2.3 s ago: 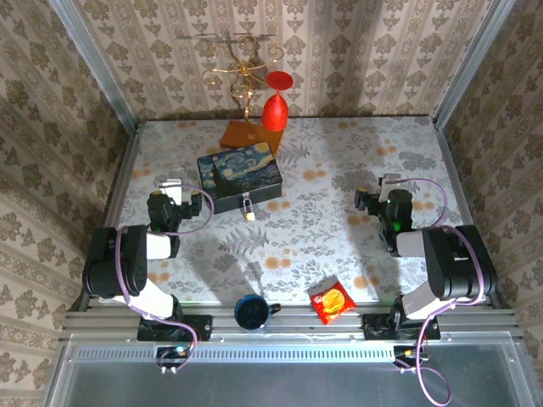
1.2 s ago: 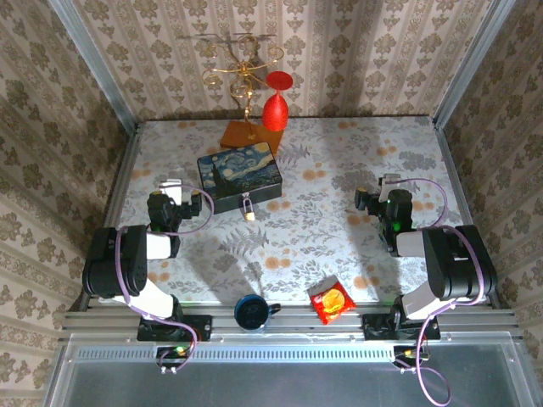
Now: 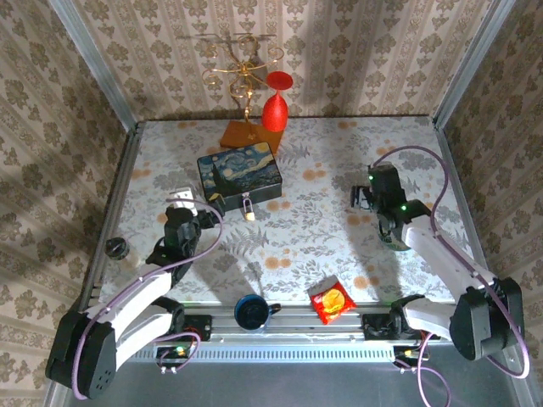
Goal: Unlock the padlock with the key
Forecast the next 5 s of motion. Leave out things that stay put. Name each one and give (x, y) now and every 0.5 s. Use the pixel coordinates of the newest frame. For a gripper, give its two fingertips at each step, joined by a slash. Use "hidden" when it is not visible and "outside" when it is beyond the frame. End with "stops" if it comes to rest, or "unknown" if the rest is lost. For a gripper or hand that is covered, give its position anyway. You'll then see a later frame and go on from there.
robot's left gripper: (185, 200)/(215, 195) (190, 201)/(219, 195) (195, 201)/(223, 196) (197, 202)/(226, 196) (198, 202)/(226, 196) (199, 201)/(227, 196) (199, 199)/(227, 194) (199, 200)/(227, 194) (200, 189)/(227, 181) (240, 180)/(263, 190) (278, 187)/(290, 205)
robot's right gripper: (359, 192)/(383, 192) (345, 202)/(361, 202) (338, 204)/(350, 204) (344, 206)/(353, 207) (347, 210)/(355, 210) (350, 213)/(358, 214) (352, 211)/(356, 212) (354, 211)/(355, 211) (332, 201)/(332, 201) (303, 191)/(303, 191) (295, 187)/(295, 187)

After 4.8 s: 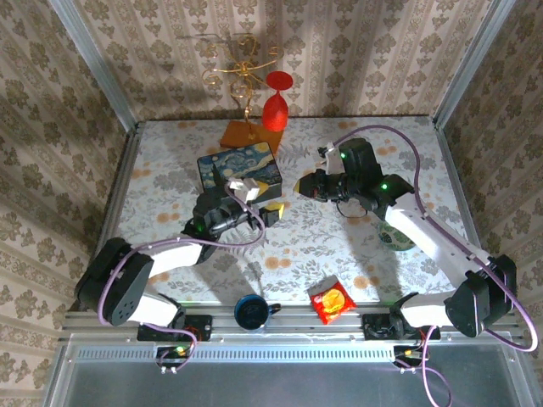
small silver key: (294, 189) (289, 187) (289, 188) (291, 188) (294, 188) (299, 189) (315, 193) (310, 190) (306, 190) (301, 191) (301, 191)
robot's left gripper: (268, 187)/(283, 204) (288, 188)/(296, 203) (291, 190)/(296, 198) (293, 191)/(294, 192) (278, 183)/(278, 184) (282, 183)/(283, 183) (297, 182)/(297, 182) stops
robot's right gripper: (296, 188)/(297, 188) (293, 186)/(293, 186) (292, 189)/(293, 189) (291, 188)/(292, 188) (293, 189)/(302, 193) (298, 188)/(307, 193) (319, 194)/(325, 197) (314, 190)/(317, 192) (305, 186)/(310, 188) stops

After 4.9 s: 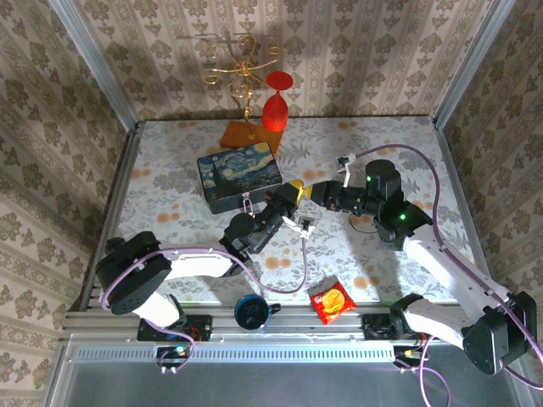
small silver key: (301, 191) (302, 190) (305, 189) (309, 196) (313, 203) (315, 207) (315, 207) (314, 208) (313, 208) (313, 209) (311, 215)
robot's left gripper: (301, 181)/(301, 182) (300, 181)/(300, 181) (279, 168)/(288, 184) (182, 168)/(220, 171) (213, 211)/(242, 208) (229, 216)/(254, 215) (238, 209)/(259, 208) (239, 210)/(255, 209) (243, 207)/(252, 207) stops
robot's right gripper: (306, 190)/(308, 191) (308, 190)/(308, 190) (310, 190)/(310, 190) (317, 189)/(317, 189) (318, 204)/(319, 204) (318, 208)/(318, 208) (317, 207)/(318, 207) (317, 208)/(317, 208) (316, 208)/(316, 208) (316, 209)/(316, 209) (317, 214)/(317, 214)

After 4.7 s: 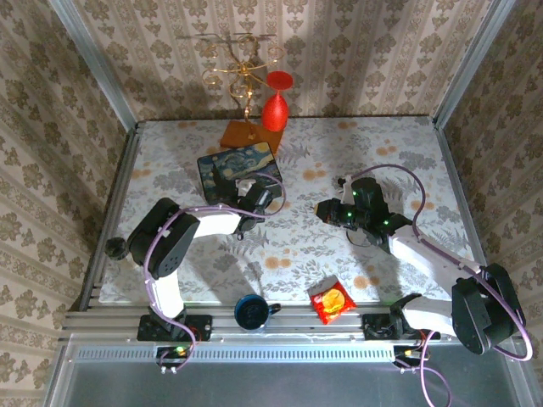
Starry Night tin box: (240, 177) (245, 183) (248, 184) (249, 182) stops
small silver key: (313, 209) (309, 220) (301, 225) (289, 226) (283, 228) (286, 225) (288, 221) stops
robot's left gripper: (244, 207)/(251, 207) (251, 215)/(259, 214) (267, 219)/(273, 216) (273, 216)/(279, 212) (277, 214)/(282, 209) (278, 212)/(283, 207) stops
robot's right gripper: (316, 209)/(316, 209) (315, 220)/(315, 220) (306, 228)/(306, 228) (293, 226)/(293, 226) (288, 228)/(288, 228) (291, 224)/(291, 224) (292, 222)/(292, 222) stops

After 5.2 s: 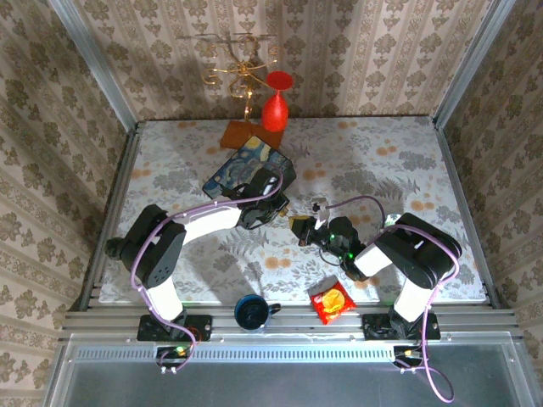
Starry Night tin box: (249, 178) (249, 176) (244, 174) (243, 173) (242, 173) (244, 175) (247, 177) (251, 180) (253, 189) stops
small silver key: (288, 217) (287, 214) (283, 209) (282, 206) (282, 205) (284, 203) (287, 202) (300, 204) (316, 204) (323, 204) (315, 193)
robot's left gripper: (280, 208)/(285, 203) (280, 206)/(285, 200) (278, 201)/(282, 195) (275, 200)/(279, 194) (275, 201)/(279, 195) (275, 201)/(279, 194) (280, 203)/(283, 197) (283, 205)/(286, 199) (280, 216)/(284, 211) (275, 224)/(294, 204) (273, 189)/(295, 184)
robot's right gripper: (291, 218)/(292, 218) (290, 216)/(291, 216) (288, 211)/(288, 211) (286, 209)/(286, 209) (287, 208)/(287, 208) (288, 204)/(288, 204) (290, 199)/(291, 199) (306, 205)/(307, 205) (320, 203)/(320, 203) (327, 203)/(328, 203) (321, 192)/(321, 192)

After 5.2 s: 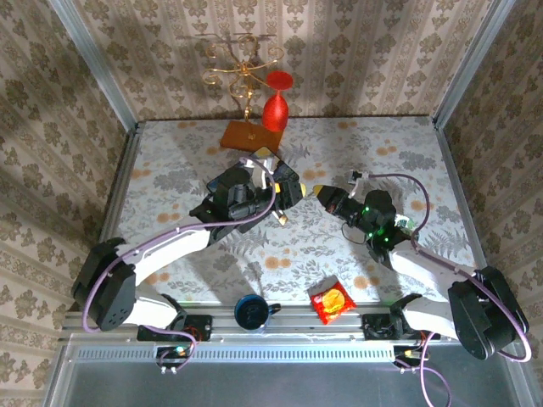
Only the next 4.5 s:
small silver key: (312, 188) (309, 186) (310, 186) (307, 186) (285, 186) (284, 199) (284, 212) hidden hidden hidden
robot's left gripper: (288, 187)/(304, 188) (303, 188)/(307, 188) (307, 189)/(309, 189) (306, 188)/(306, 188) (280, 187)/(280, 187) (283, 216)/(283, 217) (282, 219)/(282, 219) (281, 217)/(282, 218) (281, 215)/(281, 215) (255, 186)/(276, 192)
robot's right gripper: (316, 188)/(316, 188) (313, 183)/(313, 184) (312, 182)/(312, 182) (312, 182)/(312, 182) (320, 187)/(325, 186) (294, 208)/(296, 204) (288, 215)/(289, 213) (287, 218)/(288, 216) (287, 216)/(287, 216) (302, 208)/(302, 208)

